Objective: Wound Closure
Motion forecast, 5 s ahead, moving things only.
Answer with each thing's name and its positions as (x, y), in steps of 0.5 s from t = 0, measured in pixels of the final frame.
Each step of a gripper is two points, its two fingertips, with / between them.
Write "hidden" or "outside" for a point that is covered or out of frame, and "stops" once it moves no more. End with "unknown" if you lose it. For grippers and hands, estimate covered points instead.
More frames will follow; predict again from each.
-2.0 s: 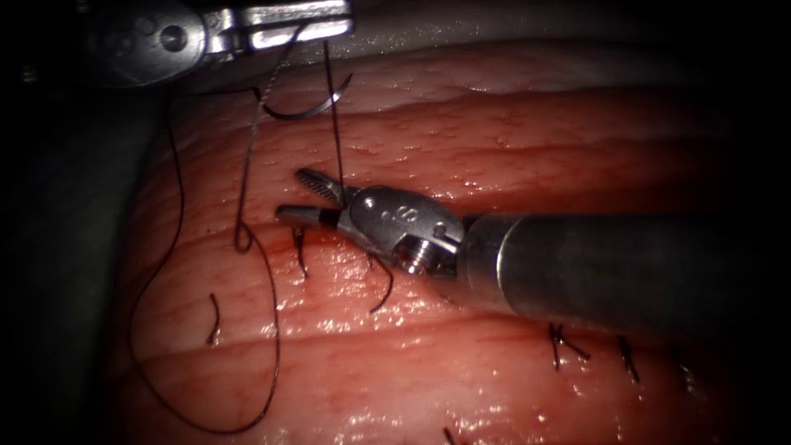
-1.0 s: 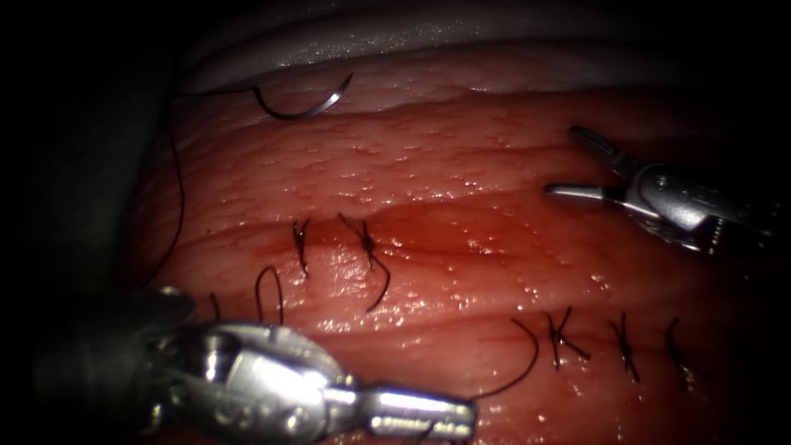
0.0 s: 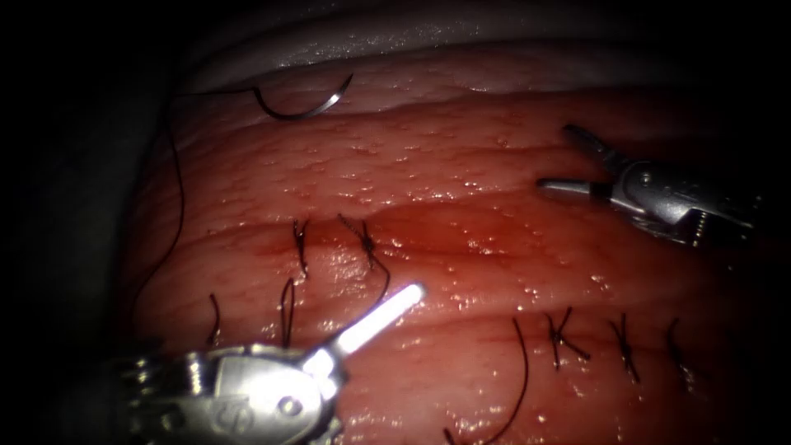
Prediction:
short black thread piece: (382, 286) (382, 286) (382, 286) (378, 285) (350, 274) (350, 273) (349, 274) (370, 285) (391, 296) (412, 307) (414, 300)
left gripper: (421, 289)/(402, 443) (386, 245)/(412, 356) (382, 282)/(394, 333) (380, 302)/(383, 313) (352, 277)/(355, 288) (353, 271)/(357, 283) (352, 277)/(355, 289) (360, 280)/(364, 328) (367, 283)/(373, 366) (374, 287)/(382, 404) (360, 210)/(378, 321)
right gripper: (565, 127)/(538, 184) (529, 137)/(502, 193) (511, 149)/(482, 207) (492, 164)/(466, 224) (420, 209)/(403, 276) (336, 214)/(330, 283) (303, 209)/(305, 279) (372, 193)/(366, 264) (442, 178)/(427, 248) (512, 162)/(488, 232) (508, 166)/(485, 238)

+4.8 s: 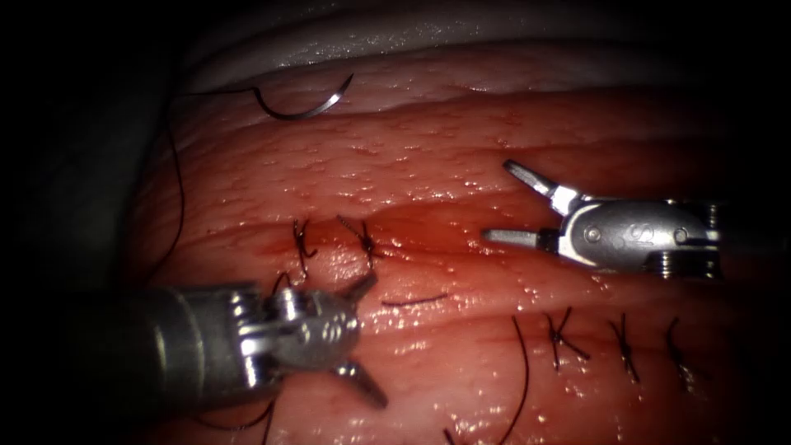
curved suture needle: (309, 106) (309, 106) (309, 106) (317, 100) (344, 100) (398, 135) (425, 192) (416, 224) (414, 232) (413, 238) (423, 206)
long black suture thread: (245, 309) (245, 309) (245, 309) (248, 301) (254, 284) (262, 259) (265, 250) (268, 252) (268, 252) (268, 255) (277, 248)
left gripper: (373, 277)/(384, 404) (341, 110)/(368, 197) (320, 53)/(345, 110) (337, 79)/(346, 108) (373, 104)/(372, 117) (436, 157)/(435, 176) (467, 232)/(464, 253) (454, 266)/(449, 288) (451, 278)/(446, 299) (447, 285)/(443, 306) (428, 249)/(420, 323)
right gripper: (504, 163)/(482, 235) (513, 171)/(488, 242) (514, 176)/(491, 247) (511, 179)/(487, 250) (507, 169)/(481, 237) (503, 157)/(487, 212) (473, 172)/(480, 207) (400, 184)/(419, 210) (368, 203)/(396, 223) (367, 229)/(379, 238) (387, 188)/(393, 197)

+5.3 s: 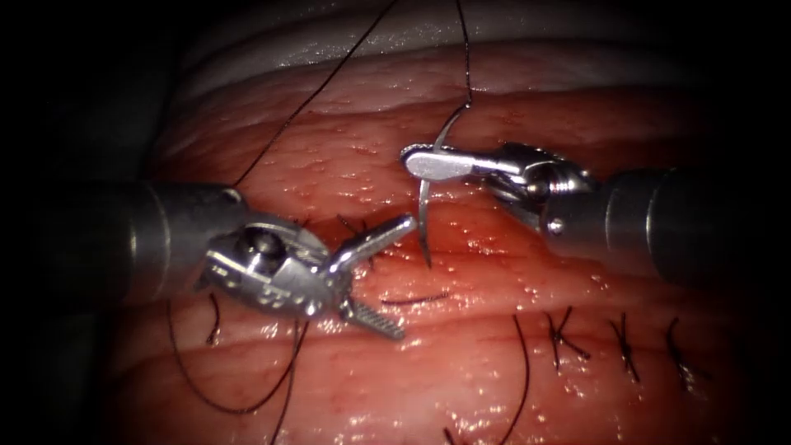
curved suture needle: (431, 180) (429, 191) (428, 184) (425, 175) (421, 165) (413, 171) (404, 200) (395, 235) (394, 258) (392, 274) (396, 277)
long black suture thread: (284, 242) (284, 245) (284, 246) (281, 248) (276, 250) (273, 258) (270, 279) (268, 300) (267, 310) (267, 319) (269, 321)
short black thread piece: (414, 300) (414, 300) (414, 300) (410, 303) (404, 316) (409, 319) (409, 319) (408, 319) (408, 322) stops
left gripper: (414, 221)/(403, 335) (403, 220)/(409, 287) (410, 242)/(419, 286) (423, 267)/(430, 305) (418, 281)/(425, 319) (419, 288)/(426, 328) (417, 292)/(423, 334) (408, 293)/(416, 335) (404, 293)/(411, 335) (400, 295)/(407, 335) (397, 296)/(405, 335)
right gripper: (402, 153)/(405, 164) (403, 150)/(404, 165) (409, 131)/(406, 149) (407, 124)/(403, 142) (405, 120)/(399, 137) (398, 131)/(392, 151) (394, 158)/(389, 178) (389, 195)/(384, 215) (390, 221)/(384, 240) (387, 237)/(381, 256) (394, 241)/(388, 260)

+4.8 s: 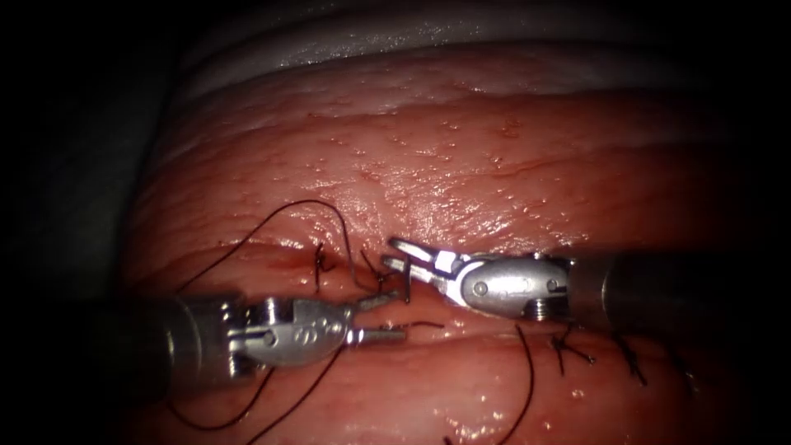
curved suture needle: (393, 277) (400, 277) (400, 286) (399, 295) (402, 299) (409, 274) (416, 249) (418, 230) (419, 221) (418, 232) (414, 255)
long black suture thread: (268, 321) (271, 320) (271, 323) (271, 327) (271, 328) (271, 321) (271, 315) (275, 294) (279, 274) stops
short black thread piece: (412, 325) (414, 326) (417, 327) (419, 328) (421, 330) (425, 333) (428, 337) (425, 337) (422, 339) stops
left gripper: (397, 295)/(405, 335) (398, 297)/(405, 336) (399, 298)/(405, 336) (399, 300)/(405, 337) (401, 303)/(407, 339) (411, 308)/(417, 342) (421, 314)/(427, 346) (419, 318)/(424, 348) (416, 321)/(420, 349) stops
right gripper: (389, 241)/(383, 261) (402, 240)/(395, 260) (400, 251)/(393, 270) (397, 263)/(392, 280) (396, 269)/(394, 281) (396, 243)/(393, 258) (397, 217)/(392, 236) (393, 188)/(390, 204) (389, 177)/(389, 190) (387, 198)/(387, 210) (385, 228)/(385, 239)

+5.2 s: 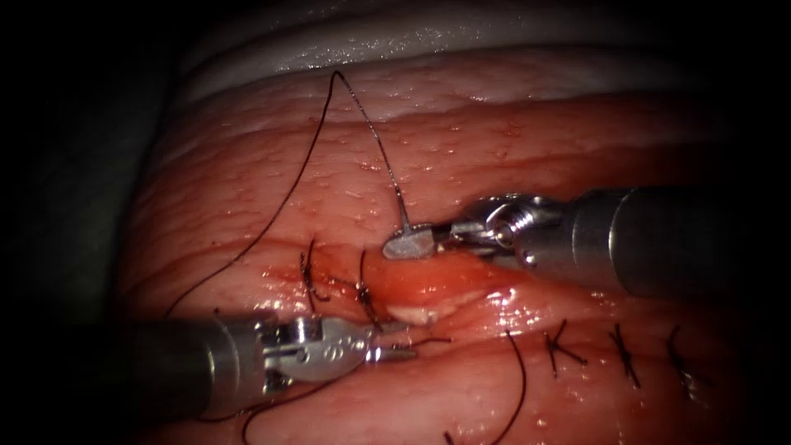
curved suture needle: (413, 265) (415, 250) (418, 235) (420, 232) (428, 279) (428, 272) (428, 264) (428, 256) (427, 264) (431, 283) (426, 255)
long black suture thread: (278, 279) (277, 279) (276, 279) (282, 272) (287, 286) (288, 280) (290, 274) (292, 268) (297, 281) (296, 290) (296, 305)
short black thread piece: (420, 342) (420, 340) (419, 337) (420, 340) (423, 340) (424, 330) (426, 319) (428, 309) stops
left gripper: (410, 325)/(417, 354) (411, 323)/(416, 352) (412, 321)/(415, 350) (413, 323)/(417, 354) (414, 323)/(418, 354) (428, 309)/(431, 338) (443, 296)/(445, 323) (457, 283)/(459, 308) (450, 275)/(450, 296) (457, 302)/(454, 319) (461, 279)/(457, 302)
right gripper: (384, 242)/(384, 252) (382, 205)/(383, 235) (379, 168)/(381, 219) (389, 162)/(387, 177) (392, 231)/(393, 241) (412, 210)/(412, 229) (431, 189)/(430, 216) (451, 168)/(449, 204) (453, 173)/(451, 202) (455, 181)/(452, 206) (460, 191)/(458, 216)

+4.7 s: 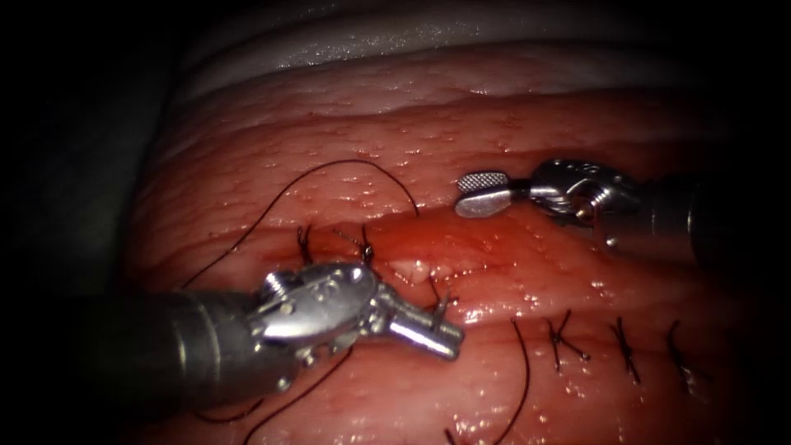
curved suture needle: (435, 316) (419, 201) (411, 118) (428, 185) (439, 229) (442, 237) (451, 240) (461, 226) (462, 225) (453, 232) (442, 232)
long black suture thread: (294, 297) (297, 312) (302, 319) (315, 311) (320, 308) (320, 308) (322, 308) (325, 306) (326, 305) (324, 304) (320, 303)
short black thread piece: (428, 309) (428, 306) (428, 303) (428, 303) (428, 303) (428, 303) (428, 303) (428, 303) (428, 303) (425, 299) (419, 295)
left gripper: (462, 335)/(456, 355) (460, 231)/(458, 256) (460, 158)/(460, 185) (469, 234)/(468, 257) (477, 279)/(476, 300) (482, 286)/(480, 306) (476, 265)/(477, 337) (446, 258)/(448, 320) (423, 270)/(423, 280) (421, 263)/(418, 271) (416, 263)/(412, 270)
right gripper: (457, 183)/(455, 208) (463, 197)/(460, 223) (465, 212)/(463, 230) (463, 199)/(468, 214) (437, 199)/(444, 215) (414, 219)/(419, 231) (414, 227)/(415, 235) (426, 205)/(428, 215) (429, 194)/(431, 206) (420, 199)/(422, 211) (410, 194)/(412, 208)

